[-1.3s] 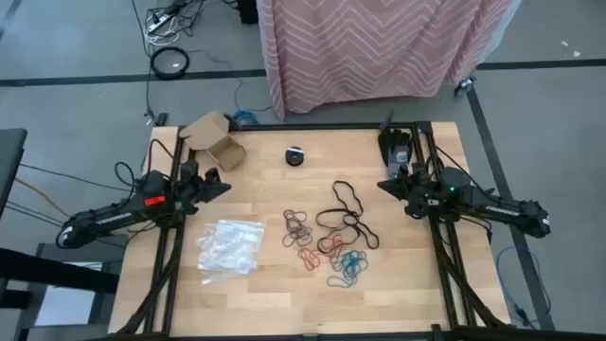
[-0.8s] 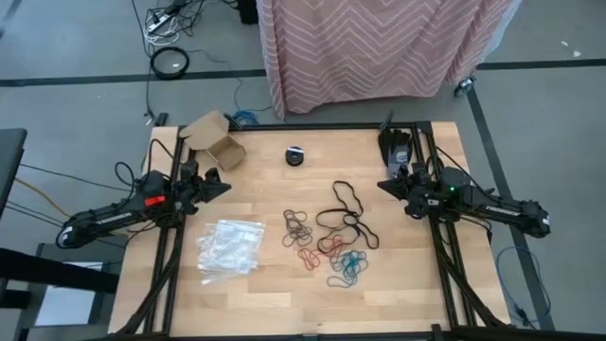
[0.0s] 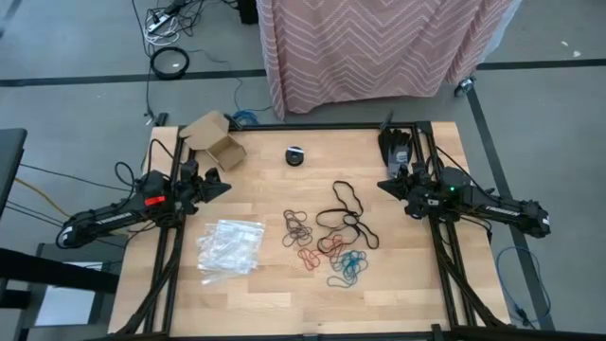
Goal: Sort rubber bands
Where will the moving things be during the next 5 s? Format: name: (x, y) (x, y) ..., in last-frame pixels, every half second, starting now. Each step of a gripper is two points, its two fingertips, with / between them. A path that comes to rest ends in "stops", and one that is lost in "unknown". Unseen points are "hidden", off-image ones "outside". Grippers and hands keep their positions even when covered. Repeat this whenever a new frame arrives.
robot's left gripper: (232, 188)/(231, 188) (232, 188)/(231, 188) (232, 188)/(231, 188) (232, 188)/(231, 188) (232, 188)/(231, 188) (232, 188)/(231, 188) (230, 175)/(229, 176) (214, 160)/(213, 160) (190, 131)/(190, 132) (224, 136)/(224, 137) (227, 138)/(226, 139)
robot's right gripper: (378, 184)/(378, 184) (378, 184)/(378, 184) (378, 184)/(378, 184) (378, 184)/(378, 184) (378, 184)/(378, 184) (385, 171)/(385, 170) (419, 151)/(419, 151) (427, 137)/(427, 137) (433, 113)/(433, 113) (390, 120)/(390, 120) (373, 127)/(373, 127)

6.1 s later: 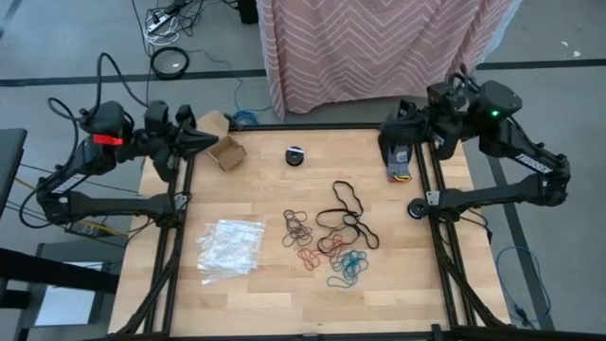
robot's left gripper: (221, 138)/(221, 139) (206, 146)/(206, 147) (194, 157)/(193, 158) (197, 162)/(196, 163) (209, 155)/(208, 156) (207, 144)/(207, 145) (221, 146)/(221, 147) (213, 149)/(213, 150) (211, 199)/(211, 200) (216, 223)/(219, 224) (214, 217)/(221, 220)
robot's right gripper: (383, 125)/(383, 125) (417, 113)/(417, 113) (425, 136)/(425, 136) (430, 142)/(430, 142) (382, 147)/(382, 146) (352, 170)/(352, 170) (316, 187)/(316, 187) (304, 183)/(304, 183) (287, 204)/(287, 204) (300, 192)/(300, 192) (303, 193)/(303, 193)

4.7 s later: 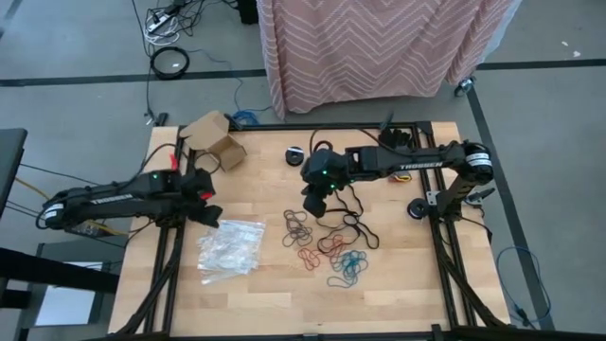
robot's left gripper: (211, 226)/(217, 228) (214, 217)/(221, 220) (218, 217)/(225, 220) (220, 218)/(227, 222) (219, 219)/(227, 222) (237, 213)/(241, 215) (227, 159)/(226, 163) (240, 168)/(238, 173) stops
robot's right gripper: (303, 194)/(303, 194) (303, 193)/(303, 193) (303, 193)/(303, 193) (303, 192)/(303, 192) (303, 191)/(303, 191) (298, 198)/(298, 198) (275, 224)/(275, 224) (284, 223)/(284, 223) (334, 192)/(336, 189) (335, 203)/(340, 199) (326, 194)/(326, 194)

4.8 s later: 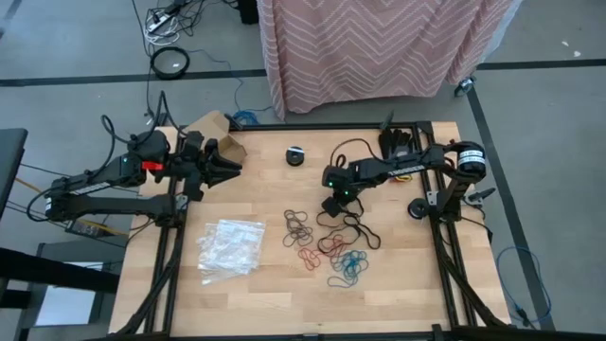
long black rubber band: (347, 219) (337, 217) (340, 231) stops
stack of clear plastic bags: (230, 250) (230, 250) (230, 250) (230, 250) (230, 250) (230, 250) (230, 250) (239, 252) (252, 249) (258, 245) (258, 245)
clear zip bag: (237, 246) (237, 246) (237, 246) (237, 246) (237, 246) (237, 246) (237, 246) (246, 247) (261, 243) (267, 240) (267, 240)
robot's left gripper: (243, 168)/(241, 173) (245, 168)/(244, 174) (245, 170)/(244, 176) (245, 175)/(244, 180) (244, 178)/(243, 183) (217, 217)/(217, 217) (213, 235)/(213, 235) (212, 250)/(213, 250) (250, 255)/(250, 255) (240, 241)/(241, 242) (287, 182)/(288, 183)
robot's right gripper: (336, 202)/(336, 202) (313, 195)/(313, 195) (313, 237)/(313, 237) (332, 234)/(333, 234) (318, 227)/(325, 217) (313, 207)/(318, 201) (327, 164)/(327, 164) (355, 152)/(355, 152) (363, 161)/(363, 161) (355, 179)/(355, 175) (313, 201)/(313, 195)

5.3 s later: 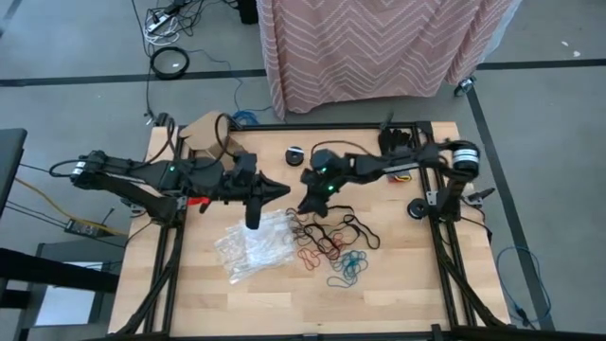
clear zip bag: (267, 240) (267, 240) (267, 240) (267, 240) (268, 240) (274, 240) (276, 240) (287, 234) (313, 195) (340, 154) (347, 163)
robot's left gripper: (290, 188)/(290, 190) (289, 196)/(289, 197) (287, 197)/(288, 199) (263, 227)/(263, 228) (270, 243)/(270, 244) (284, 253)/(285, 253) (286, 253)/(287, 253) (290, 233)/(289, 234) (284, 176)/(284, 176) (282, 130)/(282, 131) (312, 160)/(313, 163)
robot's right gripper: (298, 214)/(298, 209) (287, 220)/(288, 216) (289, 222)/(292, 219) (289, 232)/(292, 229) (292, 230)/(296, 227) (293, 227)/(296, 224) (293, 226)/(293, 226) (295, 208)/(295, 208) (324, 177)/(324, 177) (358, 141)/(358, 141) (362, 144)/(362, 144)

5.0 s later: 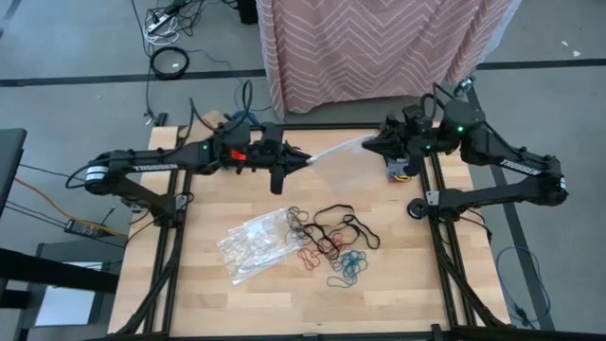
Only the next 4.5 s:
clear zip bag: (347, 163) (345, 155) (342, 151) (342, 151) (343, 151) (343, 150) (341, 153) (332, 165) (319, 180) (320, 183)
robot's left gripper: (312, 160)/(313, 163) (304, 161)/(305, 168) (303, 141)/(304, 149) (306, 149)/(306, 156) (307, 150)/(307, 157) (317, 147)/(317, 154) (313, 148)/(313, 148) (295, 156)/(295, 156) (291, 174)/(291, 174) (295, 175)/(295, 175)
robot's right gripper: (362, 144)/(362, 144) (356, 136)/(356, 136) (355, 129)/(355, 129) (355, 127)/(355, 127) (355, 127)/(355, 127) (356, 125)/(356, 125) (355, 130)/(355, 130) (349, 146)/(348, 136) (321, 162)/(320, 152) (309, 176)/(307, 169)

